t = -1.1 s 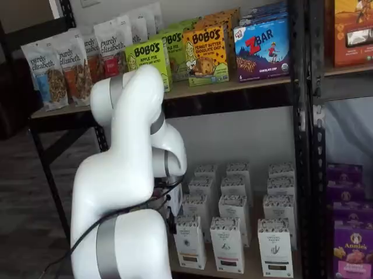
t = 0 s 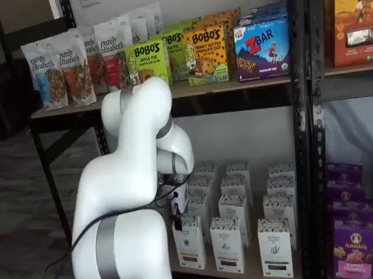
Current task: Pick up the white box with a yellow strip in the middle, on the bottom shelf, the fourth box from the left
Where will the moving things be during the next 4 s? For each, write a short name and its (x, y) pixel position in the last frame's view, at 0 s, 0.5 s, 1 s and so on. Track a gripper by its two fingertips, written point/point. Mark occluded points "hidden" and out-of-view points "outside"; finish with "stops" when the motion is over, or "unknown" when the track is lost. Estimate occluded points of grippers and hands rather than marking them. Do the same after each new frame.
white box with yellow strip: (190, 242) (190, 242) (190, 242) (190, 242) (189, 243) (189, 244) (188, 245) (185, 249) (182, 253)
gripper: (178, 223)/(184, 208) (181, 225)/(186, 209) (182, 229)/(187, 213) (183, 231)/(188, 215) (184, 232)/(188, 219) (184, 232)/(187, 222) (183, 233)/(186, 223) (179, 237)/(183, 227) (176, 238)/(180, 228)

